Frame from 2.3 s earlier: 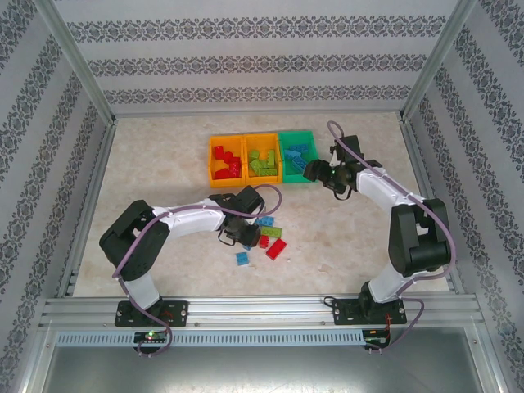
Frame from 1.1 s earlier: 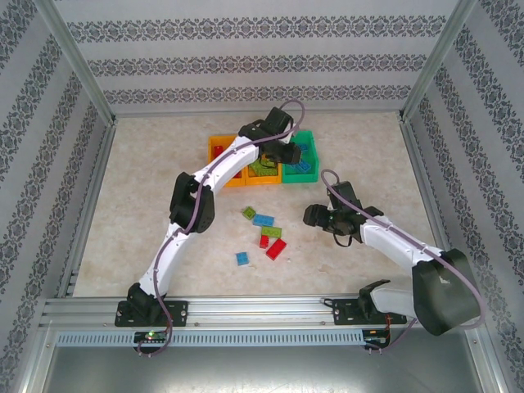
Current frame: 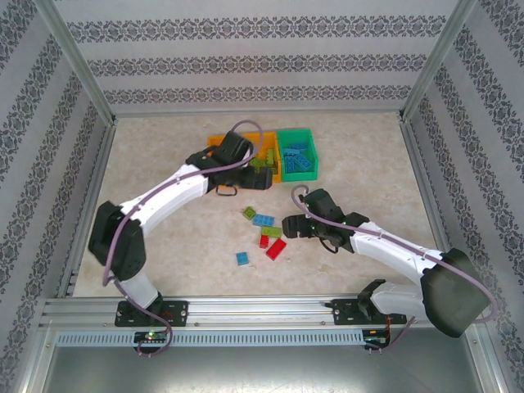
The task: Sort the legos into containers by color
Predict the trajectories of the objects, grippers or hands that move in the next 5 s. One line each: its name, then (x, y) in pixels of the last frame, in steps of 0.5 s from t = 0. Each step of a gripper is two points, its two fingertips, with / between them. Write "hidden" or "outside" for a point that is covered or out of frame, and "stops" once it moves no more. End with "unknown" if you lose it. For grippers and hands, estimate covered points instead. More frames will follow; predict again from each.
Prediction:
long red lego brick: (276, 249) hidden hidden hidden hidden hidden hidden (234, 169) (235, 169) hidden hidden
robot's left gripper: (239, 178)/(267, 180) (209, 218)/(237, 217) (205, 221)/(233, 219) (202, 221)/(231, 218) (196, 220)/(225, 217) (192, 226)/(222, 224) (195, 236)/(224, 233) (201, 241)/(230, 237) (218, 255)/(248, 250) (232, 260)/(254, 256) (235, 262)/(247, 259)
robot's right gripper: (287, 226)/(310, 222) (268, 252)/(290, 236) (267, 259)/(287, 240) (269, 258)/(282, 244) (269, 248)/(282, 237) (236, 172)/(251, 170) (221, 152)/(234, 155) (217, 143)/(235, 150) (219, 140)/(238, 147) (258, 138)/(277, 146) (288, 146)/(306, 154)

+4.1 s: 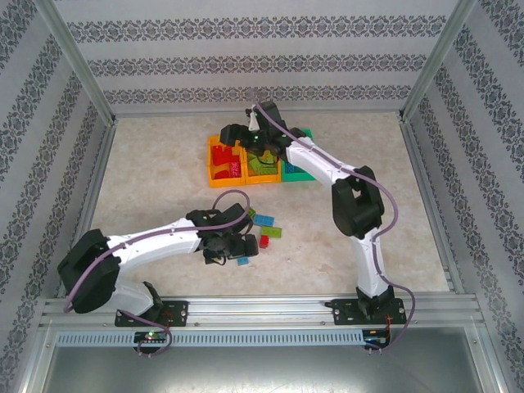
square blue lego brick: (242, 259) hidden hidden hidden hidden hidden (293, 167) stops
robot's left gripper: (221, 257)/(251, 253) (233, 260)/(254, 256) (236, 261)/(245, 259) (257, 211)/(266, 210) (283, 162)/(291, 161) (287, 151)/(304, 148) (279, 153)/(304, 148) (243, 162)/(267, 154) (219, 172)/(242, 162) (214, 182)/(237, 172) (210, 184)/(234, 174)
robot's right gripper: (223, 138)/(242, 146) (266, 140)/(284, 148) (291, 149)/(309, 157) (311, 182)/(332, 190) (315, 203)/(336, 210) (311, 208)/(333, 215) (279, 220)/(302, 214) (252, 225)/(267, 207) (254, 231)/(265, 214) (259, 226)/(265, 217) (262, 211)/(267, 204)

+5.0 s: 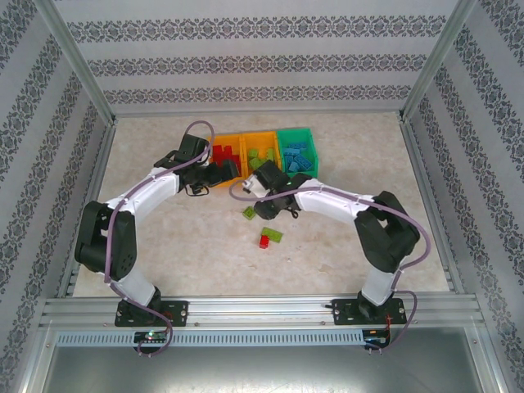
square green lego brick: (249, 213) hidden hidden hidden hidden hidden hidden hidden (264, 159) stops
robot's left gripper: (210, 184)/(234, 174) (219, 193)/(245, 196) (233, 201)/(255, 214) (240, 205)/(257, 217) (245, 212)/(252, 217) (257, 181)/(264, 185) (263, 151)/(271, 152) (254, 151)/(279, 151) (248, 148)/(273, 143) (237, 163)/(262, 156) (238, 166)/(262, 159)
robot's right gripper: (262, 210)/(267, 204) (295, 155)/(303, 155) (293, 150)/(302, 151) (290, 147)/(308, 151) (294, 144)/(313, 149) (299, 178)/(320, 180) (282, 218)/(302, 213) (278, 230)/(297, 222) (264, 244)/(280, 231) (261, 241)/(278, 227) (268, 247)/(286, 233)

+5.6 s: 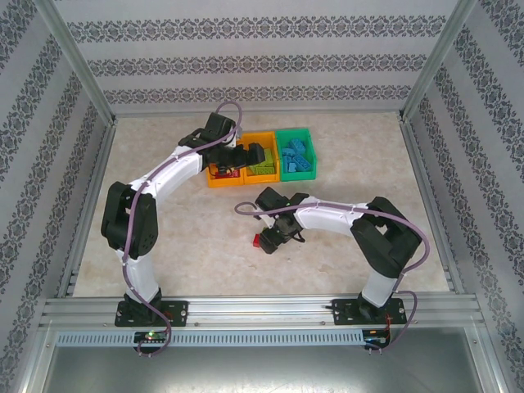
long green lego brick: hidden hidden (272, 197) (261, 151) hidden (252, 152) stops
robot's left gripper: (237, 166)/(261, 159) (228, 171)/(251, 163) (219, 178)/(244, 171) (222, 204)/(248, 204) (239, 227)/(265, 235) (249, 236)/(270, 244) (253, 239)/(262, 242) (247, 212)/(254, 214) (225, 160)/(231, 160) (220, 155)/(226, 154) (219, 155)/(229, 154)
robot's right gripper: (268, 246)/(283, 234) (274, 240)/(279, 235) (276, 213)/(282, 210) (257, 157)/(264, 158) (252, 154)/(264, 157) (249, 150)/(266, 157) (254, 146)/(272, 153) (273, 146)/(291, 152) (289, 177)/(314, 180) (302, 187)/(329, 190) (313, 188)/(340, 193)

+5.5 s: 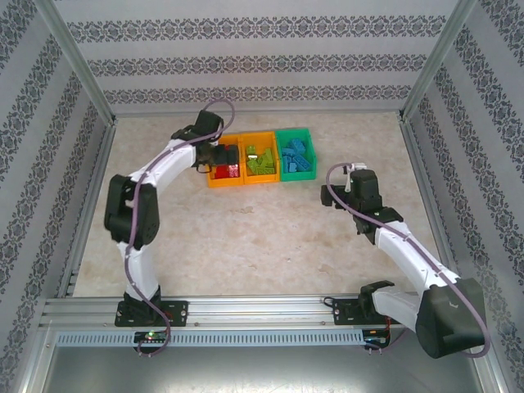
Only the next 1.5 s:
robot's left gripper: (205, 160)/(232, 159) (166, 178)/(195, 182) (150, 174)/(180, 175) (156, 190)/(183, 191)
robot's right gripper: (328, 189)/(358, 189) (340, 182)/(369, 183) (341, 178)/(369, 180) (339, 179)/(367, 179)

